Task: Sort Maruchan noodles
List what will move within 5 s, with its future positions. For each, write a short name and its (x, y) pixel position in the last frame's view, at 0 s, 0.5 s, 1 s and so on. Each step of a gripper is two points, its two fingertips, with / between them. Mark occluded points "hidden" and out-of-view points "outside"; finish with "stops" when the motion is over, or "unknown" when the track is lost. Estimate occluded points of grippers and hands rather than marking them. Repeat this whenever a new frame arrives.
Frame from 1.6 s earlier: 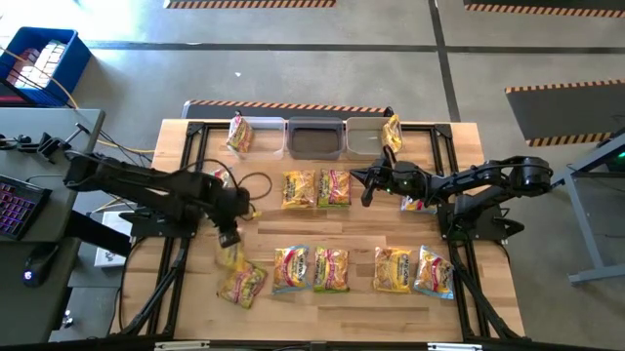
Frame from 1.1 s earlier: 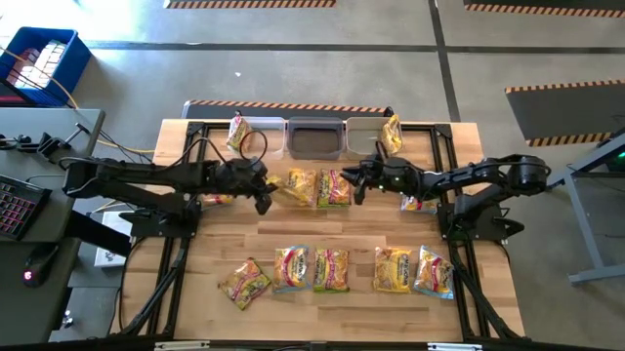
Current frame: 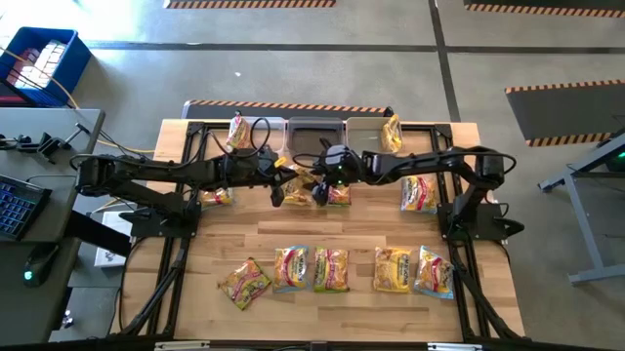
yellow noodle packet: (305, 177) (306, 173) (312, 160) (348, 145) (387, 140) (386, 140) (386, 140) (385, 140) (384, 139) hidden (381, 135)
robot's left gripper: (299, 173)/(299, 173) (298, 168)/(298, 170) (292, 157)/(293, 161) (280, 164)/(281, 165) (280, 164)/(281, 165) (280, 164)/(281, 165) (280, 164)/(281, 165) (280, 164)/(281, 165) (279, 162)/(279, 163) (281, 171)/(281, 171) (287, 217)/(286, 219)
robot's right gripper: (303, 186)/(308, 175) (304, 182)/(306, 178) (316, 165)/(318, 162) (358, 138)/(363, 136) (379, 134)/(383, 133) (379, 138)/(384, 137) (379, 137)/(387, 136) (384, 132)/(393, 131) (381, 122)/(387, 120) (350, 152)/(350, 152) (346, 161)/(346, 161)

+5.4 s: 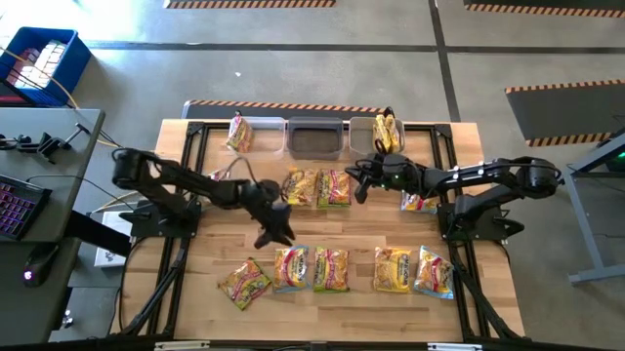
blue-edged noodle packet: (291, 269) (291, 269) (291, 269) (294, 271) (290, 276) (290, 277) (291, 277) (291, 278) (293, 275) (295, 272) (298, 240)
robot's left gripper: (294, 243)/(291, 248) (300, 253)/(295, 261) (304, 249)/(299, 258) (310, 255)/(304, 265) (305, 260)/(304, 262) (306, 253)/(305, 254) (310, 257)/(304, 265) (313, 261)/(305, 272) (310, 270)/(303, 279) (312, 261)/(312, 261) (310, 219)/(310, 219)

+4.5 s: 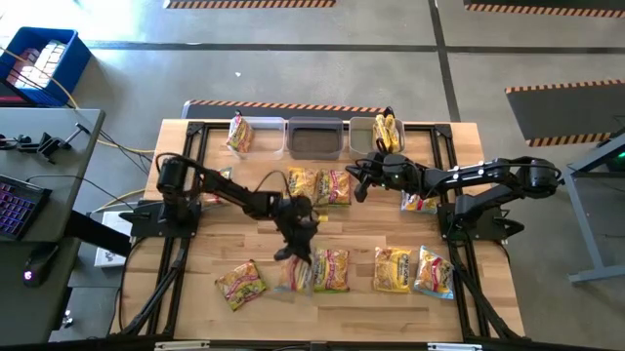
yellow noodle packet: (381, 135) (381, 135) (381, 135) (380, 135) (378, 136) (378, 136) (378, 136) (377, 137) (377, 137) (371, 138) (362, 138)
blue-edged noodle packet: (295, 272) (298, 240) (302, 208) (303, 188) (300, 186) (308, 161) (317, 136) (329, 127) (334, 131) stops
robot's left gripper: (312, 261)/(312, 261) (310, 219)/(310, 219) (300, 188)/(300, 188) (300, 182)/(300, 182) (301, 178)/(301, 179) (287, 156)/(289, 161) (267, 147)/(269, 151) stops
robot's right gripper: (346, 168)/(346, 168) (341, 179)/(343, 175) (310, 198)/(313, 186) (298, 194)/(300, 183) (298, 190)/(299, 185) (302, 180)/(304, 176) (314, 139)/(318, 137) (333, 123)/(338, 122) (333, 128)/(338, 127) stops

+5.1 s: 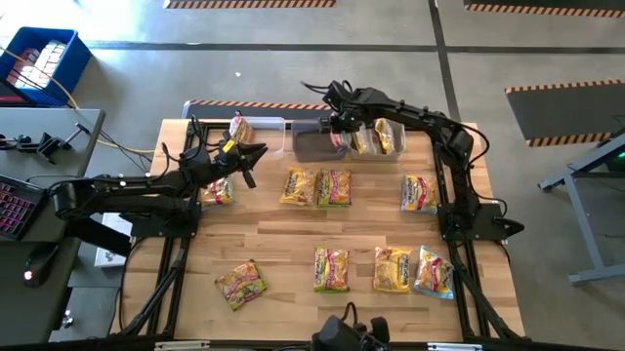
yellow noodle packet: (360, 138) (361, 139) (361, 139) (361, 140) (361, 140) (367, 143) (368, 143) (369, 143) (372, 143) (379, 142) (387, 142)
yellow noodle packet: (384, 137) (384, 137) (384, 137) (384, 137) (385, 137) (385, 139) (386, 139) (387, 139) (389, 139) (393, 139) (397, 139)
robot's right gripper: (336, 130)/(342, 130) (336, 134)/(341, 133) (336, 130)/(345, 128) (338, 126)/(345, 123) (363, 132)/(365, 131) (358, 141)/(368, 137) (356, 143)/(365, 139) (356, 143)/(364, 140) (365, 142)/(365, 142) (372, 140)/(372, 140) (380, 136)/(380, 136)

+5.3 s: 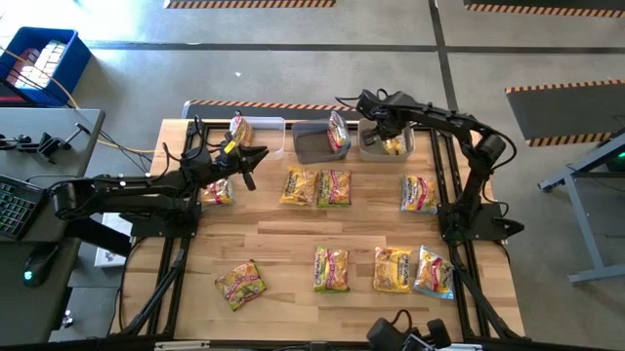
yellow noodle packet: (392, 141) (394, 141) (395, 141) (394, 141) (383, 143) (379, 143) stops
robot's right gripper: (389, 135)/(389, 135) (399, 135)/(399, 135) (402, 134)/(403, 133) (402, 128)/(410, 125) (372, 127)/(373, 127) (381, 135)/(390, 130) (384, 142)/(393, 137) (389, 142)/(395, 139) (393, 135)/(393, 135) (398, 134)/(398, 134) (385, 138)/(385, 138)

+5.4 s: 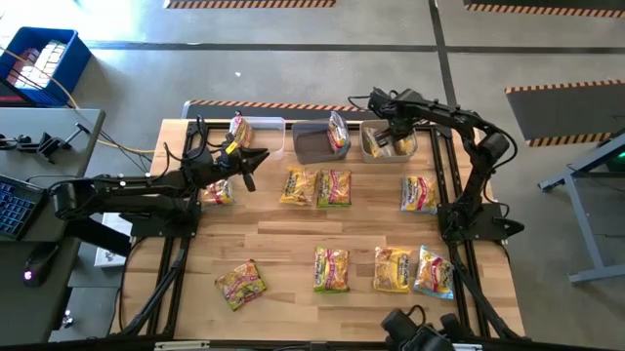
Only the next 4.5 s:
yellow noodle packet: (376, 143) (378, 143) (379, 143) (379, 143) (381, 143) (385, 144) (395, 144) (408, 142) (416, 141) (419, 141)
yellow noodle packet: (403, 140) (408, 140) (406, 140) (401, 140) (400, 141) (402, 141) (410, 140) (419, 139) (425, 139) (430, 139)
translucent light grey container: (388, 140) (390, 141) (391, 141) (392, 141) (392, 141) (394, 141) (400, 141) (407, 140) stops
robot's right gripper: (402, 137)/(402, 137) (409, 137)/(409, 137) (408, 133)/(408, 133) (396, 130)/(403, 126) (372, 138)/(379, 134) (376, 145)/(381, 142) (388, 140)/(388, 140) (404, 134)/(404, 134) (418, 130)/(418, 130) (429, 135)/(429, 135)

